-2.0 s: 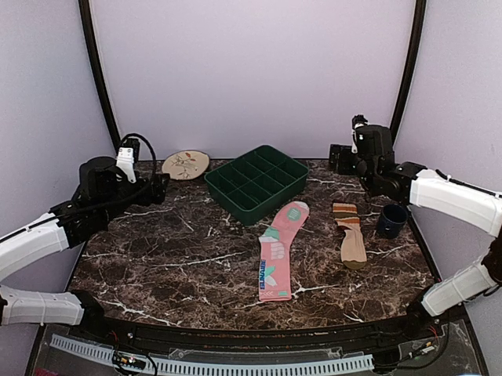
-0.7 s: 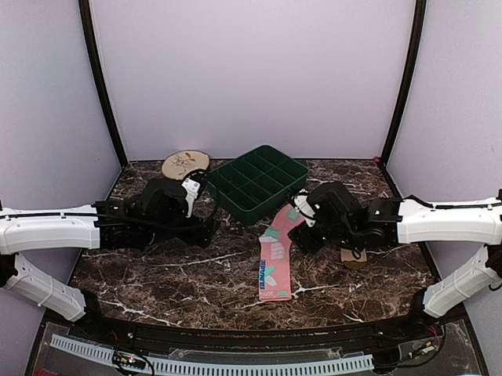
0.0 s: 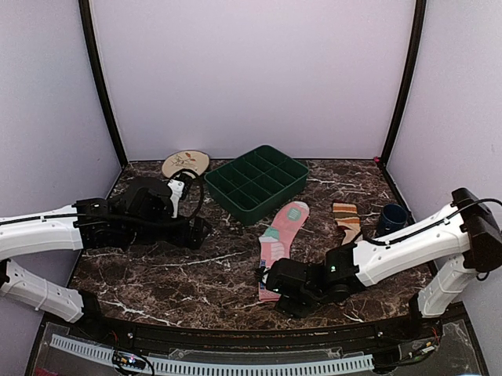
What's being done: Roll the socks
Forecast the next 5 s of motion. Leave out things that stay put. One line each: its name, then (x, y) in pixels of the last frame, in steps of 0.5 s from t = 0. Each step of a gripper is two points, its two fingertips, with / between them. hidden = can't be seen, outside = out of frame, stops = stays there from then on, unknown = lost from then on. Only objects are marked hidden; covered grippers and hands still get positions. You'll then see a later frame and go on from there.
pink patterned sock: (279, 249) (279, 249) (278, 249) (276, 249) (273, 249) (269, 249) (266, 247) (273, 244) stops
robot's left gripper: (181, 218)/(211, 228) (178, 219)/(209, 227) (179, 220)/(210, 229) (179, 220)/(210, 229) (175, 220)/(205, 229) (177, 223)/(206, 234) (194, 223)/(223, 237) (220, 219)/(247, 236) (243, 219)/(268, 236) (246, 227)/(270, 244) (241, 224)/(267, 240)
robot's right gripper: (280, 307)/(293, 283) (281, 304)/(291, 280) (284, 299)/(289, 284) (282, 294)/(282, 293) (263, 304)/(263, 304) (257, 279)/(257, 279) (273, 242)/(273, 242) (294, 238)/(294, 238) (300, 238)/(300, 238) stops

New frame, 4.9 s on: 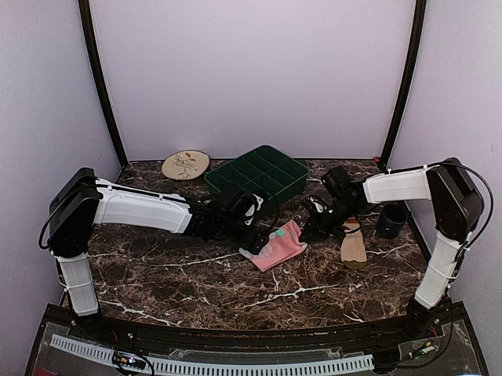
pink patterned sock: (276, 246) (277, 248) (277, 250) (275, 253) (270, 256) (264, 259) stops
robot's left gripper: (241, 224)/(267, 240) (237, 233)/(262, 248) (234, 239)/(259, 253) (231, 243)/(257, 255) (222, 248)/(248, 259) (217, 255)/(243, 265) (219, 261)/(246, 271) (226, 257)/(254, 266) (195, 227)/(225, 236) (171, 217)/(199, 225) (167, 220)/(198, 229)
robot's right gripper: (301, 240)/(301, 240) (302, 242)/(304, 242) (305, 224)/(313, 225) (278, 232)/(284, 232) (282, 239)/(287, 238) (271, 243)/(275, 242) (262, 244)/(267, 242) (267, 245)/(277, 240) (254, 238)/(281, 220) (253, 220)/(274, 208) (246, 285)/(260, 262)

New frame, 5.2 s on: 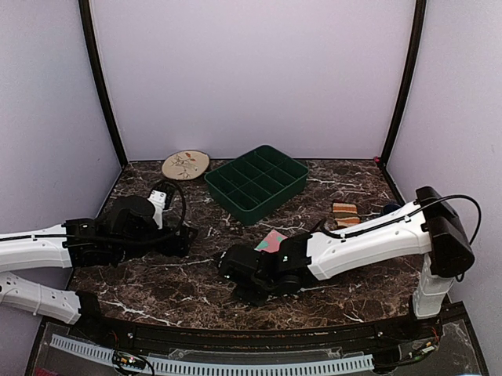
pink patterned sock: (263, 261) hidden hidden hidden (263, 261) (264, 266) (267, 270) stops
robot's left gripper: (167, 223)/(197, 232) (158, 221)/(188, 230) (154, 221)/(184, 230) (154, 220)/(183, 230) (155, 222)/(185, 232) (169, 227)/(197, 242) (205, 244)/(225, 270) (228, 249)/(239, 284) (246, 253)/(248, 285) (256, 264)/(254, 291) (259, 267)/(256, 291)
robot's right gripper: (241, 292)/(255, 267) (241, 292)/(254, 266) (251, 286)/(263, 261) (255, 285)/(260, 272) (259, 280)/(259, 279) (262, 285)/(263, 284) (264, 289)/(264, 289) (268, 289)/(269, 289) (266, 286)/(267, 286) (269, 289)/(269, 288) (270, 290)/(270, 289)

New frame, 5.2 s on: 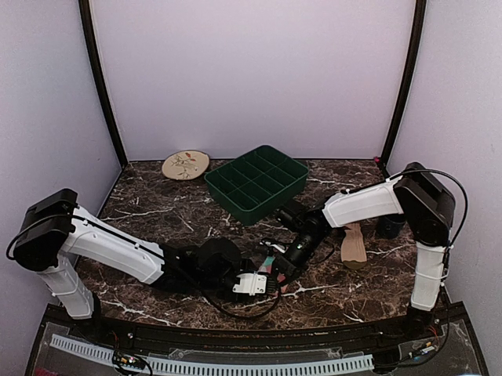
pink patterned sock: (269, 272) (270, 272) (272, 273) (273, 274) (276, 272) (279, 268) (282, 265) (284, 261) (285, 258) stops
robot's left gripper: (257, 269)/(255, 290) (252, 270)/(252, 281) (255, 278)/(254, 281) (256, 290)/(255, 293) (258, 288)/(258, 290) (260, 290)/(260, 293) (265, 285)/(264, 287) (267, 276)/(267, 278) stops
robot's right gripper: (270, 289)/(270, 289) (271, 289)/(271, 289) (272, 290)/(272, 290) (270, 289)/(277, 288) (278, 286)/(286, 285) (287, 277)/(296, 276) (297, 276)/(307, 271) (299, 283)/(310, 274) (292, 289)/(302, 276) (287, 289)/(296, 273) (289, 278)/(297, 263)

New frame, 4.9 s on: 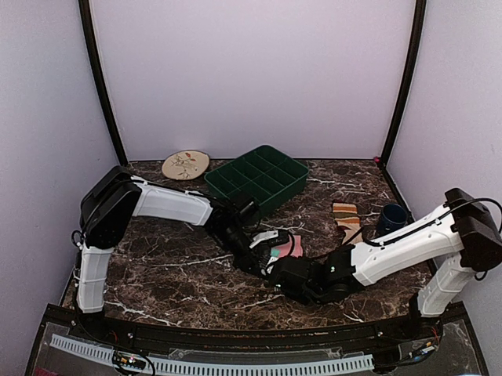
pink patterned sock: (285, 256) (283, 254) (283, 254) (283, 254) (282, 254) (281, 255) (277, 258) (277, 263) (280, 265) (280, 268) (281, 271)
robot's left gripper: (269, 277)/(269, 278) (268, 275)/(268, 276) (268, 273)/(268, 276) (265, 265)/(267, 275) (263, 259)/(266, 271) (247, 258)/(253, 271) (243, 252)/(251, 269) (249, 250)/(255, 274) (262, 257)/(262, 280) (265, 263)/(263, 284) (267, 258)/(265, 280)
robot's right gripper: (288, 282)/(297, 267) (290, 277)/(293, 271) (292, 276)/(292, 276) (292, 272)/(293, 272) (291, 273)/(291, 272) (290, 274)/(291, 273) (284, 273)/(284, 272) (281, 277)/(281, 277) (286, 281)/(286, 281) (286, 281)/(286, 282) (285, 286)/(285, 286)

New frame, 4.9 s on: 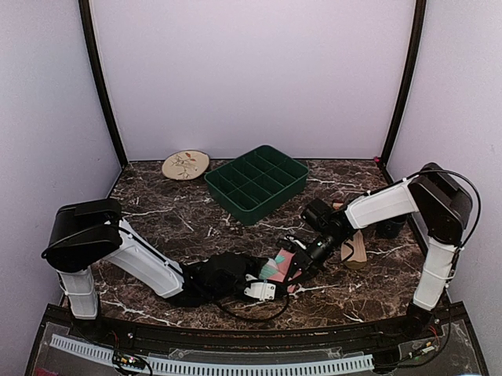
pink patterned sock: (281, 270) (280, 272) (281, 273) (282, 273) (284, 275) (291, 284) (289, 291) (289, 292) (289, 279) stops
robot's left gripper: (267, 258)/(265, 280) (268, 261)/(265, 283) (272, 268)/(268, 287) (273, 280)/(272, 283) (274, 285)/(273, 288) (272, 299)/(271, 302) (269, 305)/(269, 308) (274, 302)/(274, 305) (274, 290)/(274, 292) stops
robot's right gripper: (285, 285)/(286, 285) (284, 288)/(284, 288) (284, 289)/(285, 289) (285, 290)/(285, 290) (285, 289)/(290, 290) (287, 275)/(293, 276) (308, 258)/(316, 258) (319, 253)/(328, 251) (316, 274)/(324, 269) (300, 302)/(307, 293) (288, 306)/(295, 291)

